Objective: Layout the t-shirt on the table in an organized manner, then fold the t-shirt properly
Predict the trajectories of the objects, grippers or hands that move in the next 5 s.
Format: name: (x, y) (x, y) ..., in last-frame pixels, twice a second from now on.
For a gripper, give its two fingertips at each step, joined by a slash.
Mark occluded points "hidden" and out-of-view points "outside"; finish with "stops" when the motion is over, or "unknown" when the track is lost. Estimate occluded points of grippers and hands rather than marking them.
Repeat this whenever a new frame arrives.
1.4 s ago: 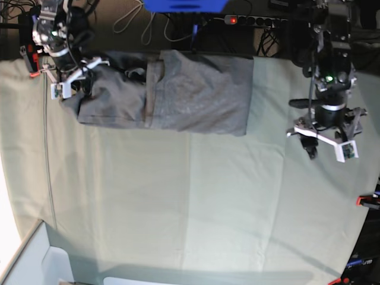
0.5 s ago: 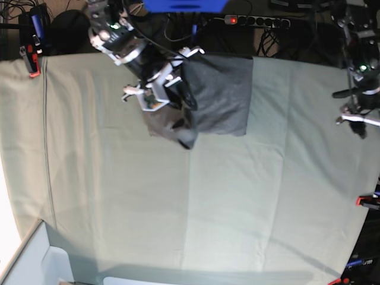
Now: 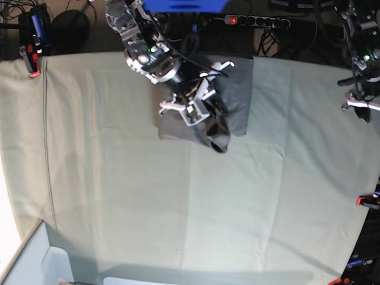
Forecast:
robot's left gripper: outside/(369, 118) outside/(368, 119) outside/(367, 118) (377, 108)/(357, 120) (376, 104)/(352, 119) (367, 92)/(343, 106) (339, 97)/(313, 108) (293, 107)/(262, 114) (266, 93)/(237, 108) (244, 95)/(222, 103) (229, 100)/(225, 100)
robot's right gripper: (225, 113)/(222, 115) (241, 110)/(223, 122) (181, 124)/(176, 127) (227, 83)/(226, 83) (224, 100)/(223, 101) (235, 125)/(234, 125) (231, 138)/(230, 139) (180, 135)/(179, 135) (135, 135)/(134, 135) (133, 129)/(132, 129) (130, 141)/(129, 141)

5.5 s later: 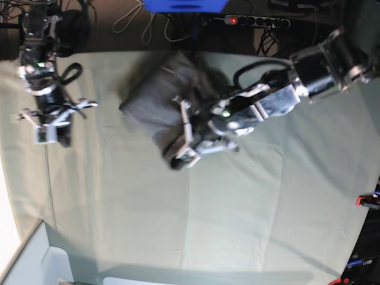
gray t-shirt: (173, 106) (155, 114) (156, 118) stops
robot's left gripper: (193, 135)/(190, 132) (150, 143)/(148, 138) (153, 156)/(146, 132) (160, 187)/(145, 155) (307, 180)/(275, 174) (361, 114)/(331, 118) (359, 107)/(329, 110) (358, 108)/(328, 110) (353, 106)/(322, 109) (329, 85)/(311, 88) (299, 38)/(285, 41)
robot's right gripper: (69, 144)/(68, 144) (30, 117)/(29, 117) (30, 111)/(29, 111) (32, 111)/(31, 111) (126, 132)/(125, 133) (189, 126)/(188, 126) (184, 113)/(183, 113) (189, 127)/(188, 128) (173, 124)/(172, 125) (138, 104)/(137, 104) (125, 55)/(124, 55)

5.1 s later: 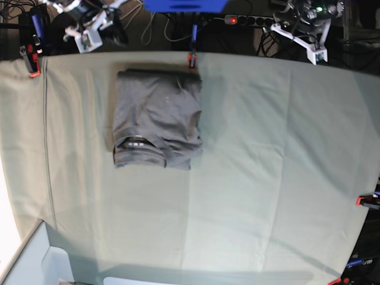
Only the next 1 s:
robot's left gripper: (296, 31)/(283, 34) (266, 19)/(266, 19) (268, 9)/(268, 9)
robot's right gripper: (125, 41)/(124, 42) (121, 20)/(120, 21) (96, 8)/(95, 8)

